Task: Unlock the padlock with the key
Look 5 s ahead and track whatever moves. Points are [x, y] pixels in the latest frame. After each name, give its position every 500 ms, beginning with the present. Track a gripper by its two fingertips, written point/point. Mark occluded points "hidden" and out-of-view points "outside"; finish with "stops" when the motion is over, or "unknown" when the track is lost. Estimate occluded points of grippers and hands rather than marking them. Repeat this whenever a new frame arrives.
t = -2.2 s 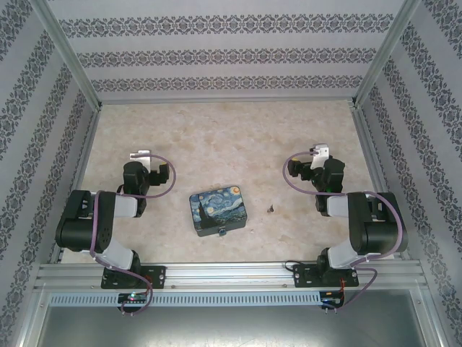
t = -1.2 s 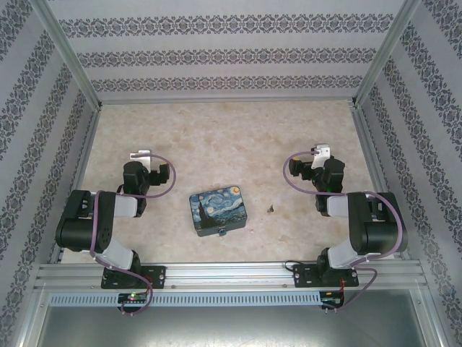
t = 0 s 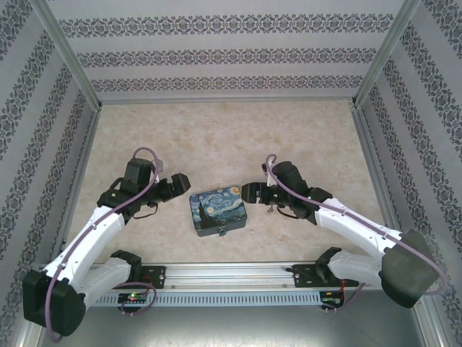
Starry Night tin box: [218, 210] [222, 204] [227, 198] [229, 193] [228, 187] [228, 181] stops
small blue padlock: [222, 232] [227, 225] [231, 219] [233, 213] [231, 207] [230, 201] stops
robot's left gripper: [168, 193]/[188, 184] [185, 215]/[204, 207] [197, 212]/[214, 203] [206, 187]/[223, 178] [204, 182]/[223, 173] [189, 171]/[208, 161] [186, 165]/[205, 154] [187, 168]/[205, 155] [188, 168]/[206, 156] [192, 170]/[209, 157] [220, 174]/[231, 157]
robot's right gripper: [243, 191]/[260, 191] [240, 201]/[255, 202] [238, 198]/[245, 199] [245, 177]/[252, 179] [238, 170]/[251, 175] [256, 176]/[271, 182] [270, 201]/[280, 205] [269, 207]/[277, 209] [270, 204]/[271, 204] [267, 202]/[267, 202] [256, 177]/[257, 178]

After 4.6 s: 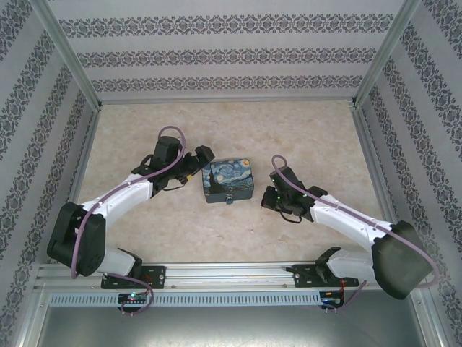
small keys on a ring: hidden hidden [239, 165] [234, 165] [236, 166] [237, 167] [240, 164] [243, 162] [239, 149] [235, 146] [234, 142]
robot's left gripper: [197, 171]/[213, 157] [224, 174]/[233, 156] [234, 167]/[235, 152] [240, 166]/[240, 156] [238, 167]/[238, 160] [238, 166]/[238, 161] [238, 164]/[238, 164] [245, 153]/[245, 153] [241, 138]/[242, 138] [235, 133]/[235, 133] [232, 125]/[232, 125]
robot's right gripper: [266, 200]/[266, 200] [252, 170]/[252, 170] [242, 159]/[242, 159] [239, 157]/[240, 158] [241, 160]/[242, 160] [242, 161]/[242, 161] [243, 162]/[243, 163] [255, 160]/[263, 168] [259, 149]/[266, 157] [244, 137]/[247, 142] [236, 135]/[238, 139]

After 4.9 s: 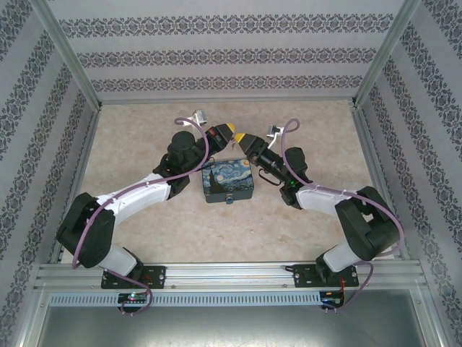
small keys on a ring: [234, 142] [234, 142] [234, 142] [233, 141] [232, 141] [231, 141] [230, 142] [229, 144] [228, 145] [237, 154] [244, 163]
robot's left gripper: [232, 126]/[232, 126] [232, 125]/[232, 125] [231, 125]/[231, 125] [231, 125]/[231, 125] [230, 125]/[230, 125] [229, 126]/[229, 126] [229, 126]/[229, 126] [228, 127]/[228, 127] [213, 132]/[226, 121] [196, 149]/[215, 141] [204, 187]/[224, 186]
robot's right gripper: [237, 135]/[238, 139] [235, 133]/[235, 137] [233, 134]/[233, 136] [231, 135]/[231, 137] [232, 136]/[232, 137] [232, 136]/[232, 137] [230, 137]/[230, 139] [229, 139]/[229, 139] [231, 142]/[231, 143] [239, 154]/[239, 154] [247, 165]/[247, 165]

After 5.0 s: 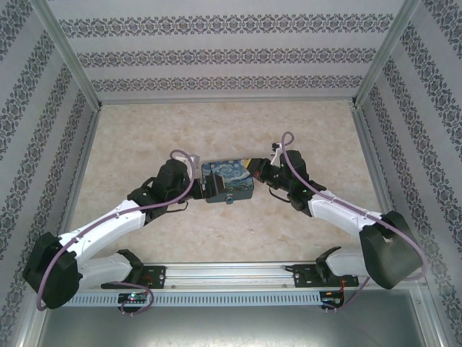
Starry Night tin box: [227, 180] [228, 179] [228, 179] [229, 178] [231, 175] [232, 172] stops
robot's left gripper: [202, 185]/[222, 182] [213, 207]/[231, 210] [218, 205]/[234, 208] [220, 203]/[236, 207] [225, 199]/[239, 203] [232, 195]/[245, 199] [229, 193]/[244, 197] [233, 191]/[248, 196] [237, 191]/[250, 193] [236, 193]/[246, 193] [235, 192]/[242, 192]
robot's right gripper: [246, 164]/[246, 164] [252, 172]/[252, 172] [248, 172]/[248, 173] stops

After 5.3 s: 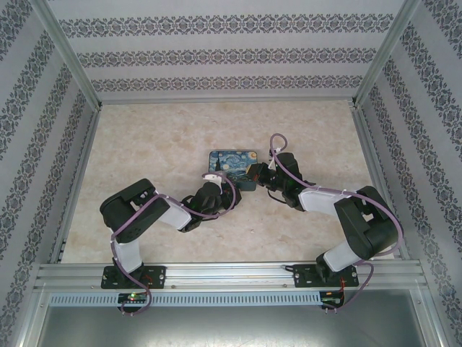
small keys on a ring: [245, 170] [250, 183] [255, 196] [257, 202] [254, 201] [250, 197] [247, 193] [246, 190] [244, 188] stops
robot's left gripper: [235, 192]/[240, 192] [236, 192]/[237, 192] [234, 190]/[234, 189] [235, 189]/[236, 189] [236, 188]/[237, 187] [238, 185]/[238, 185] [238, 185]/[239, 185] [239, 185]/[239, 185] [238, 184]/[238, 184] stops
robot's right gripper: [248, 170]/[248, 170] [249, 170]/[250, 171] [257, 188]/[257, 188] [257, 202]/[257, 202] [254, 202]/[254, 202] [252, 196]/[252, 196] [250, 192]/[250, 192] [248, 191]/[249, 191] [247, 188]/[247, 188] [247, 187]/[248, 187] [247, 184]/[247, 184]

